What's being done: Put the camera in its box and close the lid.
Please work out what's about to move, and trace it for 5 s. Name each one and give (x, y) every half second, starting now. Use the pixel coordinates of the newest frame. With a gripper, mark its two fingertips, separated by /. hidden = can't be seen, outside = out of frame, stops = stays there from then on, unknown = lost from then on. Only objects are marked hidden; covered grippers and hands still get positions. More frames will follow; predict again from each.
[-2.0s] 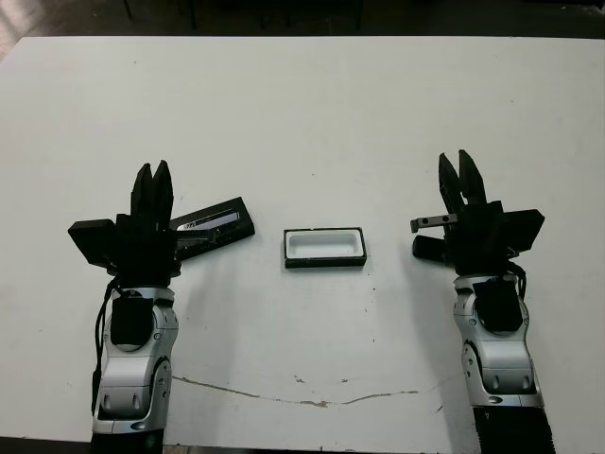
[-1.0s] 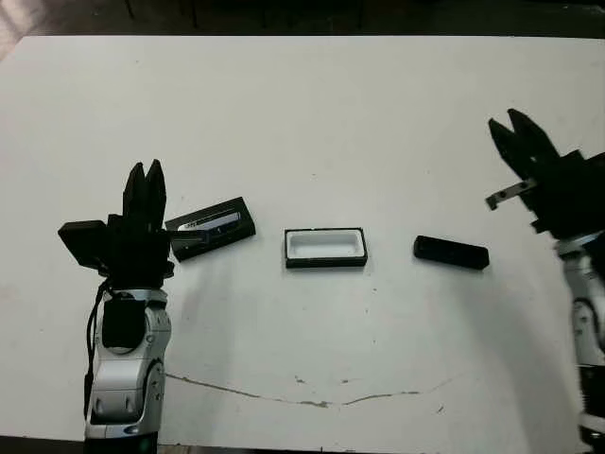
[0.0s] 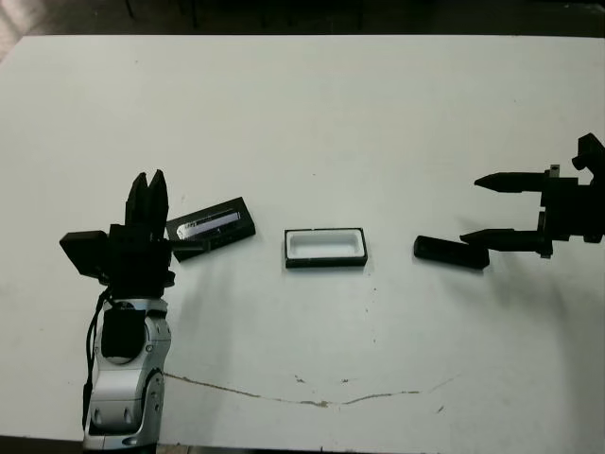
small black camera: (451, 253) (451, 253) (451, 253) (451, 253) (449, 257) (450, 257) (458, 244) (461, 238) stops
right gripper: (459, 237)/(474, 183) (457, 253)/(474, 197) (454, 264)/(467, 207) (447, 271)/(457, 217) (439, 273)/(446, 236) (435, 254)/(439, 234) (436, 206)/(440, 192) (438, 199)/(445, 179) (440, 221)/(453, 185) (441, 243)/(461, 192) (447, 262)/(474, 208)

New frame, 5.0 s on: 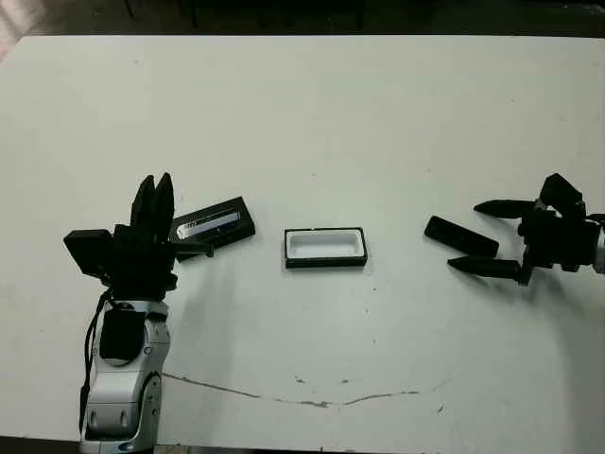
small black camera: (461, 238) (461, 238) (461, 238) (461, 238) (461, 238) (461, 238) (457, 235) (435, 223) (405, 207) (359, 212) (338, 221)
right gripper: (447, 262)/(474, 208) (453, 265)/(475, 213) (460, 268)/(477, 218) (450, 265)/(468, 221) (438, 260)/(460, 222) (435, 263)/(456, 228) (436, 251)/(451, 224) (420, 235)/(429, 210) (392, 223)/(397, 194) (350, 232)/(348, 199) (333, 242)/(328, 207)

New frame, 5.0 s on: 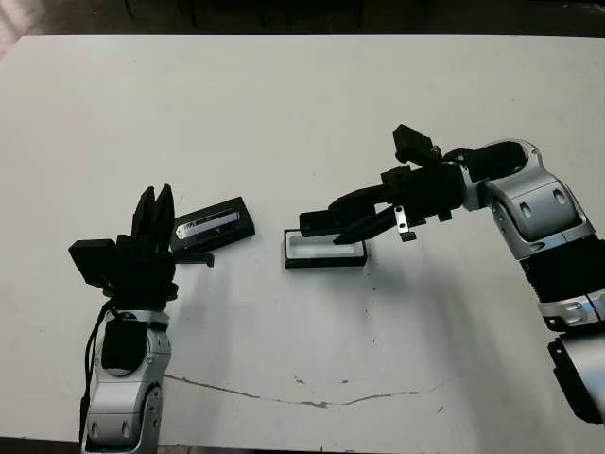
small black camera: (338, 221) (336, 227) (338, 229) (337, 231) (336, 236) (336, 240) (334, 242) (329, 243) (323, 243) stops
right gripper: (333, 242)/(328, 207) (330, 249)/(325, 215) (333, 250)/(329, 217) (332, 251)/(327, 219) (330, 256)/(325, 224) (331, 259)/(327, 227) (331, 260)/(325, 229) (326, 260)/(320, 229) (320, 261)/(315, 230) (315, 276)/(309, 226) (334, 258)/(340, 201)

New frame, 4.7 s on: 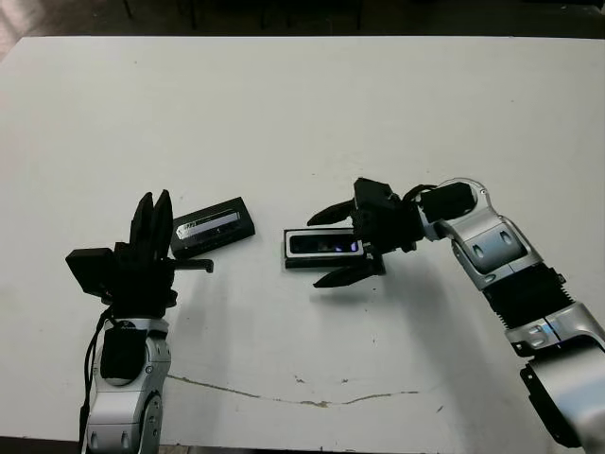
black printed box lid: (210, 229) (210, 229) (210, 229) (210, 229) (210, 229) (210, 229) (210, 229) (210, 229) (209, 228) (205, 224) (245, 193)
left gripper: (149, 193)/(165, 190) (136, 186)/(153, 184) (122, 180)/(140, 179) (146, 150)/(170, 182) (195, 136)/(222, 207) (210, 172)/(220, 241) (202, 186)/(221, 254) (193, 199)/(214, 259) (186, 213)/(208, 259) (181, 217)/(203, 249) (216, 186)/(242, 226)
right gripper: (313, 286)/(306, 224) (348, 239)/(363, 185) (383, 192)/(419, 146) (411, 184)/(435, 159) (427, 180)/(438, 169) (426, 182)/(435, 172) (425, 184)/(434, 174) (423, 186)/(433, 176) (422, 188)/(432, 177) (421, 189)/(430, 179) (426, 187)/(436, 178)

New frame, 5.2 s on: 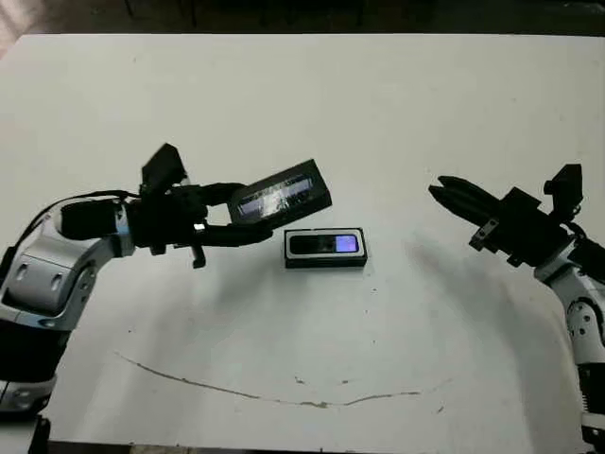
black printed box lid: (279, 198) (302, 219) (310, 221) (313, 228) (316, 235) (323, 238) (328, 240) (336, 245) (333, 247) (327, 247) (326, 247)
left gripper: (251, 188)/(273, 234) (276, 206)/(291, 248) (283, 207)/(299, 248) (286, 214)/(301, 255) (289, 221)/(303, 262) (295, 224)/(309, 267) (302, 224)/(314, 268) (311, 225)/(322, 269) (308, 225)/(318, 271) (282, 209)/(293, 275) (212, 203)/(228, 275)
right gripper: (428, 187)/(438, 178) (434, 191)/(443, 181) (434, 194)/(443, 184) (436, 195)/(445, 185) (437, 196)/(446, 186) (440, 197)/(448, 187) (441, 198)/(450, 188) (441, 199)/(450, 189) (441, 200)/(451, 189) (440, 200)/(449, 191) (437, 202)/(446, 193)

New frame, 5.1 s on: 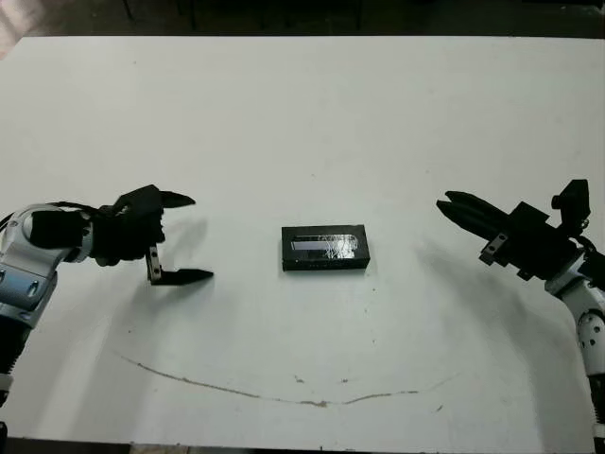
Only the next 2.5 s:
left gripper: (196, 202)/(214, 274) (233, 148)/(280, 170) (329, 208)/(345, 212) (327, 229)/(341, 233) (253, 181)/(269, 185) (155, 106)/(175, 110)
right gripper: (437, 202)/(445, 193) (435, 194)/(444, 184) (432, 194)/(442, 184) (430, 196)/(440, 187) (432, 184)/(444, 174) (436, 166)/(451, 156)

